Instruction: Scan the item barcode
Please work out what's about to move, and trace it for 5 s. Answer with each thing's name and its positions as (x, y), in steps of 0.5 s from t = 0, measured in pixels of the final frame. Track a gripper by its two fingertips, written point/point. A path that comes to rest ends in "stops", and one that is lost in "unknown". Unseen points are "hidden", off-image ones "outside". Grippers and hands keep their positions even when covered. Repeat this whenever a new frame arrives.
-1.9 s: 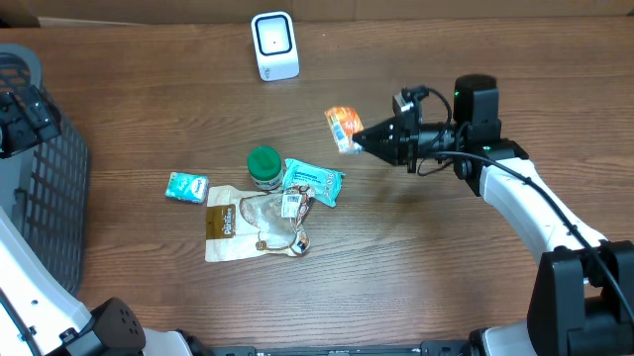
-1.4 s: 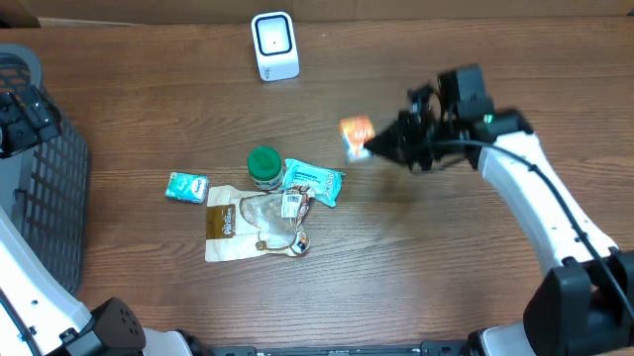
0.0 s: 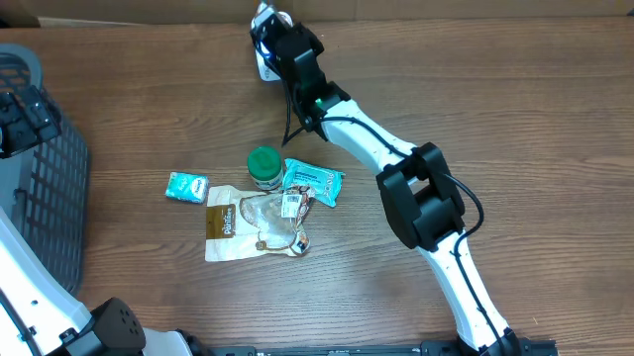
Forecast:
orange tissue pack: hidden hidden hidden hidden hidden hidden (474, 68) (472, 145) (457, 167) (455, 169) (470, 170)
robot's right gripper: (286, 25)/(286, 25) (283, 30)/(283, 30) (283, 28)/(283, 28) (285, 33)/(285, 33) (282, 26)/(282, 26) outside (491, 101)/(491, 101) (479, 155)/(479, 155) (462, 175)/(462, 176) stops

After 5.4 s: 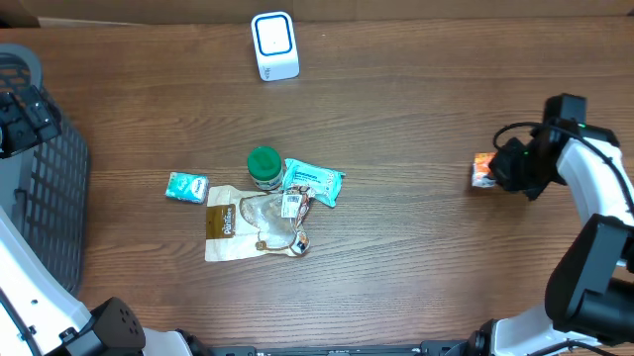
orange tissue pack: (485, 170) (490, 170) (500, 165) (501, 169) (501, 172) (501, 172) (501, 172) (501, 172) hidden (501, 172) (501, 172)
teal wipes packet: (313, 182) (313, 182) (313, 182) (313, 182) (313, 182) (313, 182) (315, 182) (327, 181) (355, 174) (379, 168) (397, 146)
robot's right gripper: (491, 177)/(491, 178) (491, 182)/(491, 182) (506, 172)/(507, 173) (498, 157)/(518, 176) (392, 138)/(415, 146) (341, 163)/(361, 171) (324, 182)/(341, 190) (324, 189)/(324, 189) (381, 173)/(381, 173) (398, 167)/(398, 167) (431, 158)/(431, 158)

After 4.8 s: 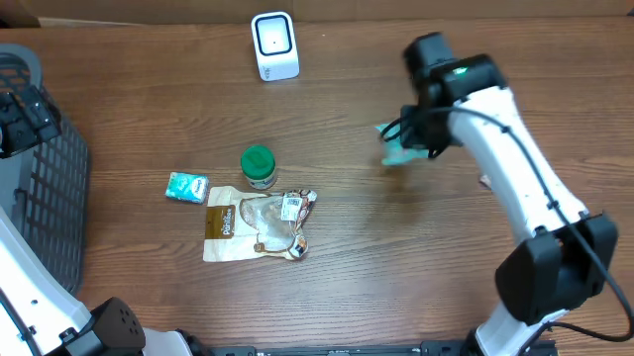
teal wipes packet: (407, 141) (382, 152) (368, 167) (371, 180) (371, 180) (371, 180) (371, 180) (365, 182) (362, 179) (367, 145) (369, 139)
robot's right gripper: (422, 146)/(422, 146) (427, 161)/(428, 161) (342, 200)/(362, 190) (372, 140)/(407, 136) (413, 153)/(442, 158) (402, 167)/(427, 172) (386, 164)/(407, 167) (372, 180)/(378, 181) (374, 184)/(375, 184) (380, 148)/(380, 148) (385, 144)/(385, 144)

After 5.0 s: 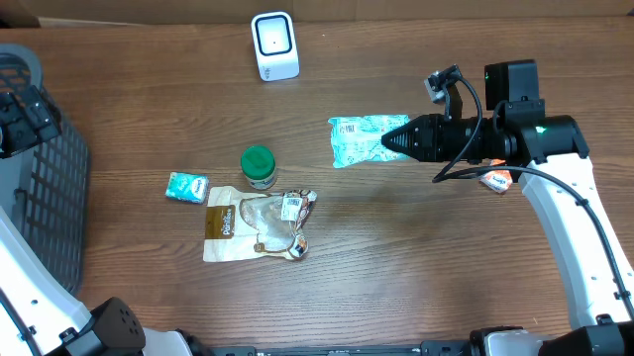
teal wipes packet: (369, 139) (368, 140) (334, 41) hidden (289, 17) (287, 22) (286, 31) (284, 14) hidden (472, 76) (477, 128)
robot's right gripper: (385, 144)/(385, 144) (380, 145)/(380, 145) (334, 3)/(334, 3) outside (295, 11)/(295, 11) (293, 15)/(293, 15) (292, 32)/(292, 32) (287, 2)/(287, 2) (305, 7)/(305, 6) (476, 78)/(477, 78) (499, 148)/(499, 148)

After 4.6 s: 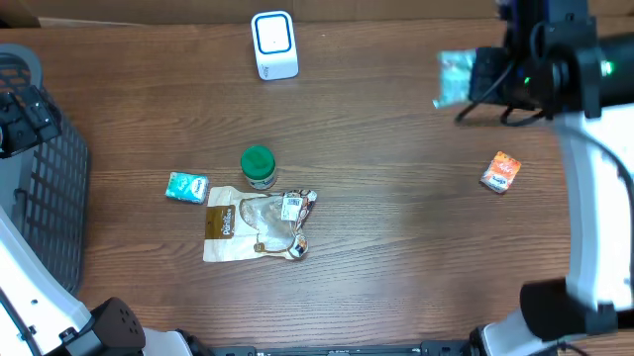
teal wipes packet: (472, 76) (479, 140) (483, 176) (483, 183) (481, 186) stops
beige and brown snack pouch: (257, 224) (257, 224) (257, 224) (257, 224) (257, 224) (257, 224) (257, 224) (257, 224) (257, 224) (259, 224) (288, 216)
robot's right gripper: (486, 96)/(486, 96) (499, 156)/(499, 156) (499, 177)/(504, 181) (527, 145)/(543, 158) (460, 120)/(480, 130) (397, 124)/(426, 130) (361, 151)/(392, 153) (294, 198)/(322, 192) (243, 247)/(267, 235) (258, 250)/(284, 244) (296, 219)/(321, 220)

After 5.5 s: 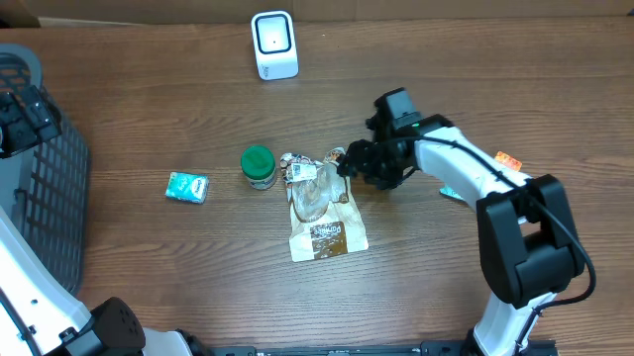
robot's left gripper: outside/(48, 117) outside/(48, 117) outside/(38, 122) (14, 131)/(67, 95) (90, 110)/(116, 91) (243, 134)/(243, 134) (300, 188)/(300, 188) (297, 206)/(297, 206) (299, 208)/(299, 207) (289, 193)/(289, 193) (275, 169)/(275, 169)
robot's right gripper: (340, 171)/(363, 178) (346, 180)/(372, 188) (350, 180)/(379, 186) (358, 183)/(387, 189) (363, 183)/(393, 191) (361, 182)/(390, 190) (360, 182)/(387, 190) (356, 179)/(381, 186) (356, 184)/(379, 191) stops

